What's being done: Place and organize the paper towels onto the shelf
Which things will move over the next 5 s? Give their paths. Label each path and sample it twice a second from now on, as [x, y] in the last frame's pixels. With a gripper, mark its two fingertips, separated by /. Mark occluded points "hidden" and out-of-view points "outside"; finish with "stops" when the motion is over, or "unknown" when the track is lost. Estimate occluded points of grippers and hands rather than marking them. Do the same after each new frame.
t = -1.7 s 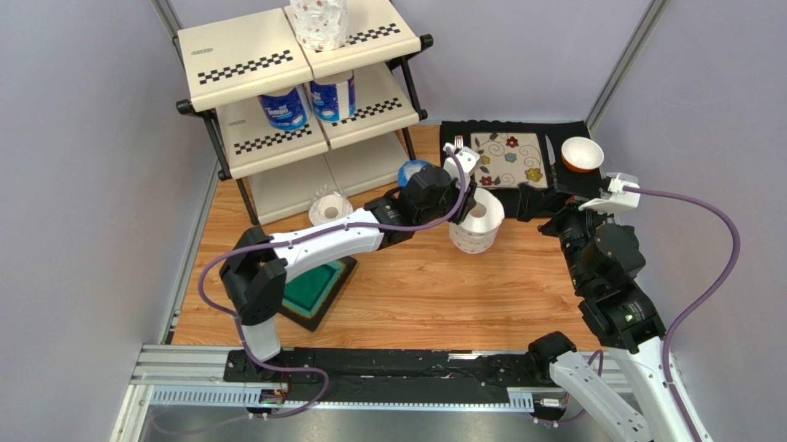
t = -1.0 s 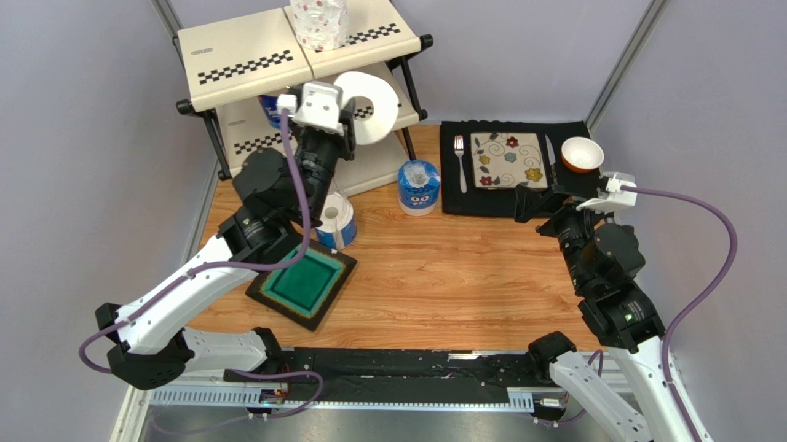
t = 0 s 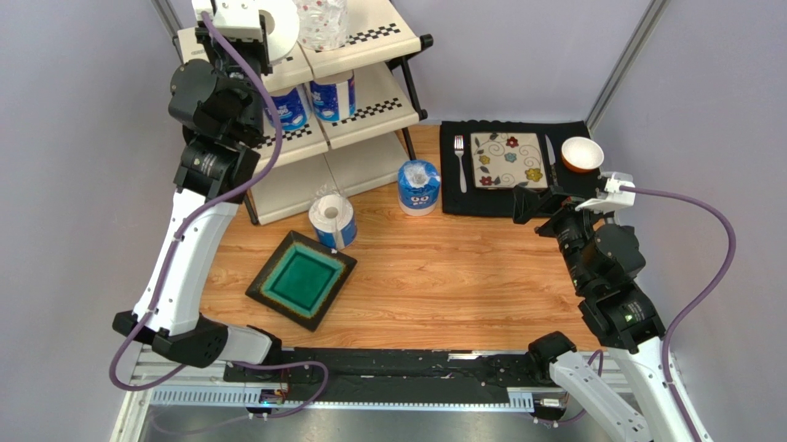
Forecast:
robot's left gripper: [227, 11]/[247, 12] [210, 17]/[226, 15] [220, 19]/[235, 17] [222, 20]/[236, 17] [220, 18]/[235, 15] [217, 19]/[246, 11] [220, 15]/[251, 6] [224, 109]/[254, 105] [272, 205]/[295, 198] [286, 225]/[306, 217] [294, 218]/[314, 211]
robot's right gripper: [516, 187]/[554, 192] [517, 187]/[555, 193] [516, 187]/[554, 193] [517, 186]/[556, 193] [516, 188]/[555, 194] [517, 187]/[556, 194] [514, 188]/[553, 193] [485, 190]/[520, 194] [457, 201]/[487, 207] [461, 202]/[491, 208] [464, 204]/[496, 209]

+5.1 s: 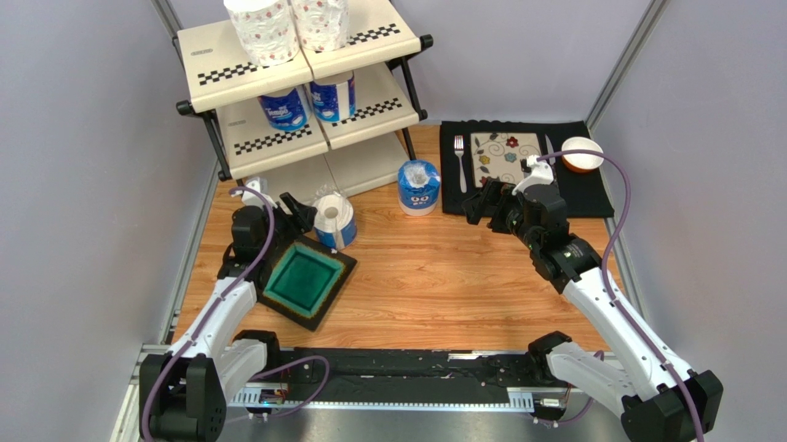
blue-wrapped roll with white top: [332, 221] [332, 221] [332, 221] [333, 220] [334, 220] [336, 217] [332, 195] [315, 191] [308, 184] [306, 179] [307, 175]
robot's left gripper: [295, 216]/[315, 209] [301, 215]/[322, 210] [301, 216]/[322, 211] [307, 217]/[328, 213] [313, 211]/[325, 209] [314, 208]/[326, 206] [310, 189]/[321, 185] [291, 188]/[303, 182] [283, 183]/[294, 177] [282, 180]/[293, 173] [285, 178]/[295, 170]

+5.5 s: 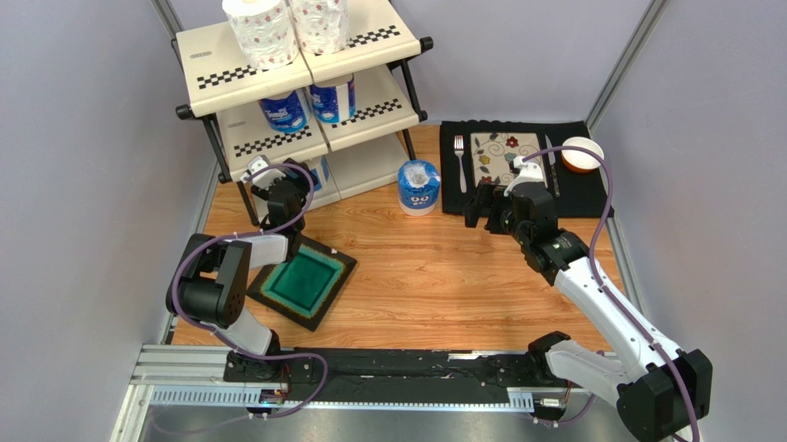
blue-wrapped roll with blue top: [418, 188] [418, 188] [418, 188] [418, 188] [418, 188] [417, 188] [415, 193] [384, 172] [372, 160] [360, 161] [354, 161]
robot's left gripper: [281, 179]/[302, 163] [285, 176]/[307, 161] [290, 195]/[313, 182] [291, 233]/[316, 223] [293, 242]/[318, 232] [292, 245]/[317, 235] [288, 242]/[314, 231] [284, 233]/[312, 224] [279, 232]/[309, 225] stops
robot's right gripper: [465, 209]/[498, 212] [465, 207]/[498, 211] [450, 182]/[482, 190] [427, 165]/[458, 172] [417, 181]/[447, 185] [421, 181]/[445, 185] [422, 186]/[436, 189] [394, 167]/[407, 171] [379, 155]/[391, 159] [371, 150]/[383, 154] [363, 157]/[375, 160]

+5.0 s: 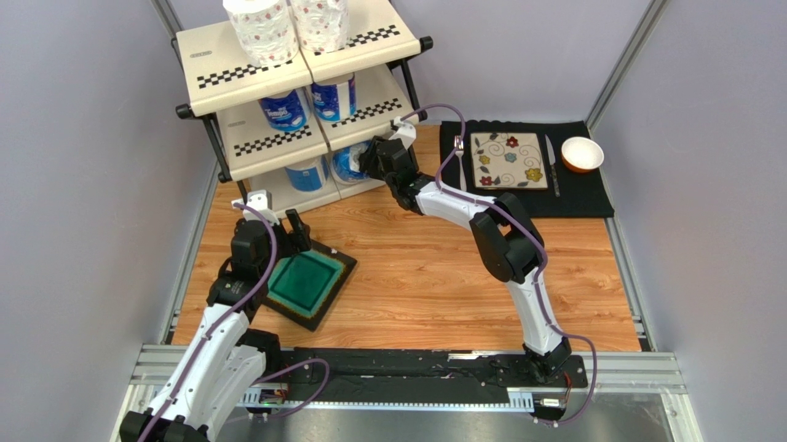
robot's right gripper: [363, 157]/[375, 160] [354, 151]/[377, 157] [352, 154]/[376, 159] [366, 156]/[388, 165] [369, 155]/[389, 168] [366, 142]/[384, 154] [360, 140]/[378, 152] [356, 144]/[373, 156] [354, 145]/[369, 157] [351, 147]/[366, 157] [363, 157]/[378, 168]

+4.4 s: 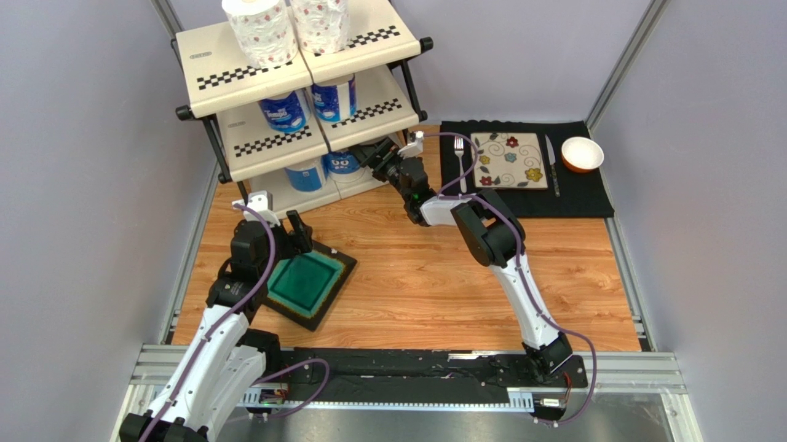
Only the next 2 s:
robot's left gripper: [279, 234]/[309, 228] [280, 234]/[309, 228] [278, 235]/[308, 229] [272, 244]/[303, 236] [265, 250]/[296, 240]
robot's right gripper: [352, 147]/[366, 157] [362, 157]/[377, 168] [378, 163]/[393, 174] [416, 187]/[438, 195] [470, 228]/[498, 236]

